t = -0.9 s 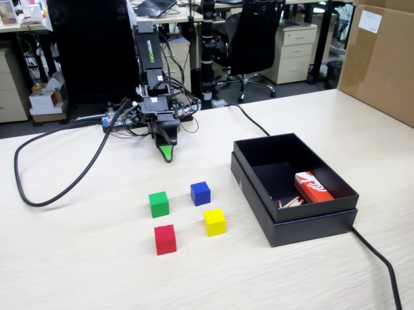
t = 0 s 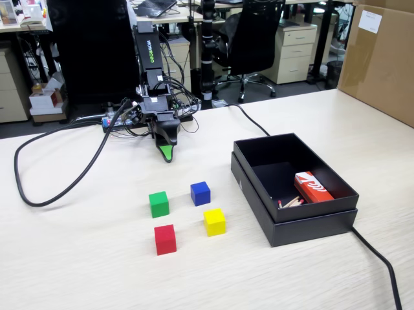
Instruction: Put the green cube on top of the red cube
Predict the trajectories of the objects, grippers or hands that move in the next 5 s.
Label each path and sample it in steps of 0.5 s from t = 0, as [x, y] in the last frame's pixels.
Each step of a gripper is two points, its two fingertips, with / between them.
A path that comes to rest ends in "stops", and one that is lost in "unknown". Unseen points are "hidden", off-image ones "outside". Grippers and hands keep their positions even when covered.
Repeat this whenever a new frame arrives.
robot gripper: [168, 161]/[168, 160] [168, 161]/[168, 160] [168, 161]/[168, 160] [168, 161]/[168, 160] [167, 161]/[168, 161] [162, 164]/[165, 166] [158, 166]/[162, 172] [155, 173]/[160, 183] [160, 195]/[165, 211] [161, 202]/[163, 217] [158, 197]/[159, 211]

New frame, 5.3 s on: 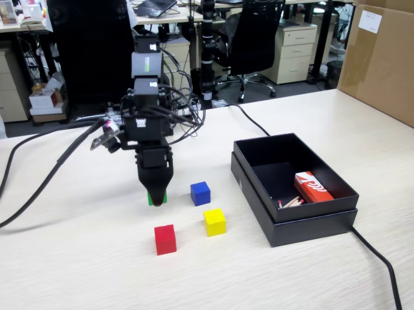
green cube: [157, 192] [163, 209] [162, 216] [164, 224] [164, 229] stops
robot gripper: [156, 192]/[157, 205] [162, 206]/[164, 222] [161, 213]/[162, 229] [161, 216]/[163, 232] [165, 200]/[169, 211] [171, 174]/[177, 176] [175, 157]/[182, 152] [176, 157]/[180, 152] [177, 160]/[177, 159] stops

